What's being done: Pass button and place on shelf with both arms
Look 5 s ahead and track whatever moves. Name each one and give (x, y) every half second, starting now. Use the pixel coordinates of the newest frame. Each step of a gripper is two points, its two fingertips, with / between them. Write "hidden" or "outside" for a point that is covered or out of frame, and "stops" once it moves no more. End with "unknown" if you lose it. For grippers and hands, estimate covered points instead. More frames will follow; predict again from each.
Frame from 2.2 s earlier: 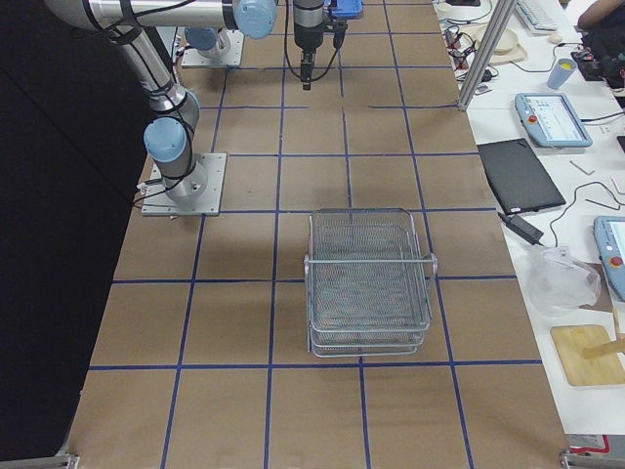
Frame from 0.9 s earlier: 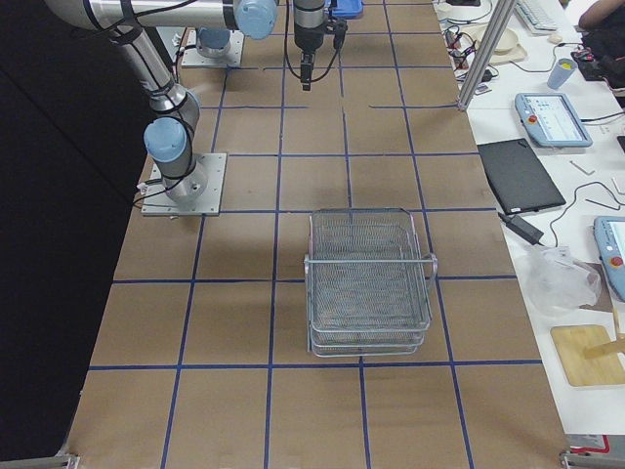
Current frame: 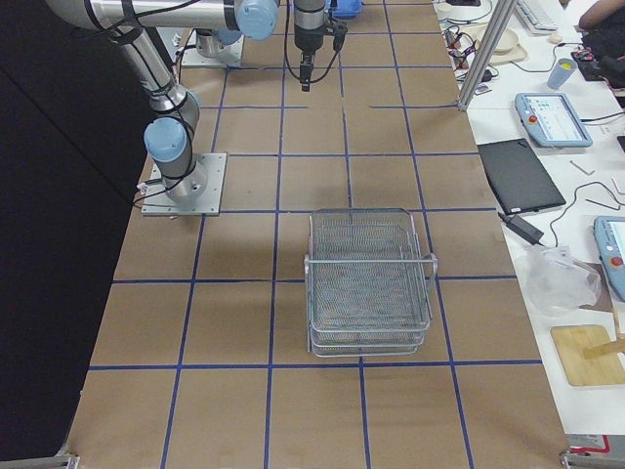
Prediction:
robot's left gripper: outside outside outside/(335, 3) outside/(334, 2) outside/(335, 1) outside outside outside outside (320, 2)/outside (310, 5)/outside
robot's right gripper: (310, 70)/(306, 90) (311, 70)/(306, 90) (311, 70)/(306, 91) (311, 71)/(306, 91) (311, 71)/(306, 91) (311, 71)/(306, 91) (312, 71)/(306, 91) (317, 61)/(304, 84) (332, 41)/(308, 60) (344, 31)/(316, 41) (352, 33)/(323, 37)

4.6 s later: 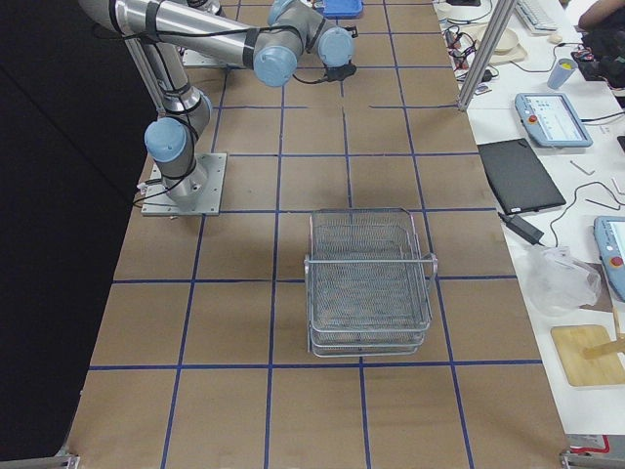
robot's left gripper: (318, 3)/outside (307, 5)/outside (302, 3)/outside (301, 3)/outside (301, 3)/outside (299, 4)/outside stops
robot's right gripper: (346, 32)/(317, 39) (352, 34)/(323, 37) (344, 26)/(315, 30) (331, 19)/(302, 21) (320, 16)/(291, 17) (312, 12)/(284, 14) (309, 10)/(281, 12) (304, 6)/(276, 8) (304, 7)/(276, 9) (302, 10)/(275, 12) (296, 8)/(281, 9)

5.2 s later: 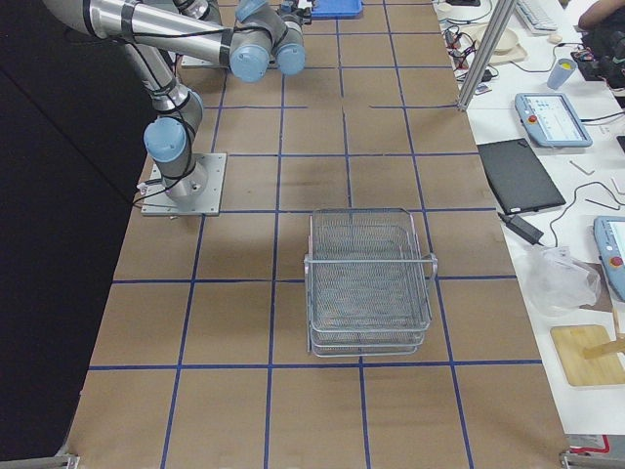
red-capped push button: hidden hidden hidden hidden hidden (293, 68) (311, 109) (327, 150) (343, 191) (351, 220) (348, 227)
robot's left gripper: (297, 7)/outside (297, 7)/outside (297, 8)/outside (299, 12)/outside (306, 18)/outside (321, 22)/(324, 15) (342, 5)/(346, 7) outside outside outside outside
robot's right gripper: (294, 7)/(283, 8) (296, 6)/(285, 6) (297, 6)/(285, 6) (298, 7)/(286, 7) (303, 32)/(292, 33) (313, 60)/(303, 65) (314, 100)/(309, 109) (330, 135)/(330, 142) (348, 187)/(349, 195) (359, 215)/(360, 224) (361, 224)/(362, 233)

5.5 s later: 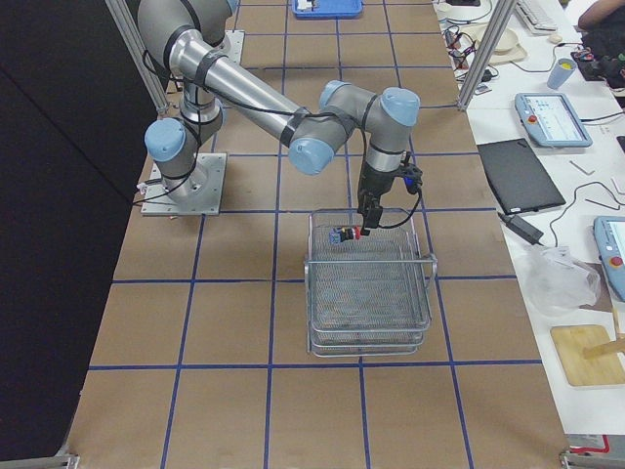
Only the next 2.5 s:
robot's right gripper: (360, 215)/(362, 236) (349, 193)/(351, 216) (337, 140)/(334, 165) (327, 81)/(327, 103) (310, 63)/(309, 81) (305, 66)/(303, 84)

